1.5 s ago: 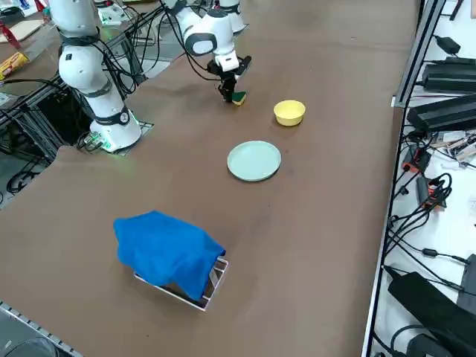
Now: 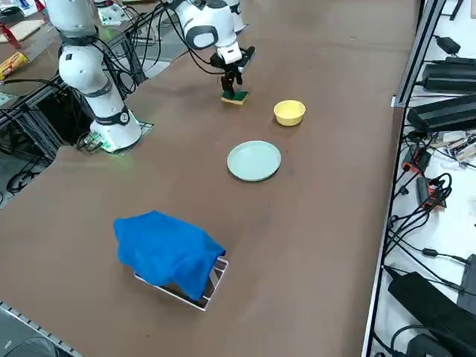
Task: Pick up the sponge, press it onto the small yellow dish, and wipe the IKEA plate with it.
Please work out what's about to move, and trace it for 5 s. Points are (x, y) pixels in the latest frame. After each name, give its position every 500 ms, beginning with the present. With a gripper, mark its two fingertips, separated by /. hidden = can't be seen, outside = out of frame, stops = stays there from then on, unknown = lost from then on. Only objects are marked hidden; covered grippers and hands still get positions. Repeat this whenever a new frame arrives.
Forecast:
gripper: (232, 97)/(240, 84) (233, 94)/(242, 81) (242, 68)/(253, 56) (252, 47)/(266, 33) (247, 51)/(263, 36) (246, 44)/(265, 27) (235, 39)/(254, 23) stops

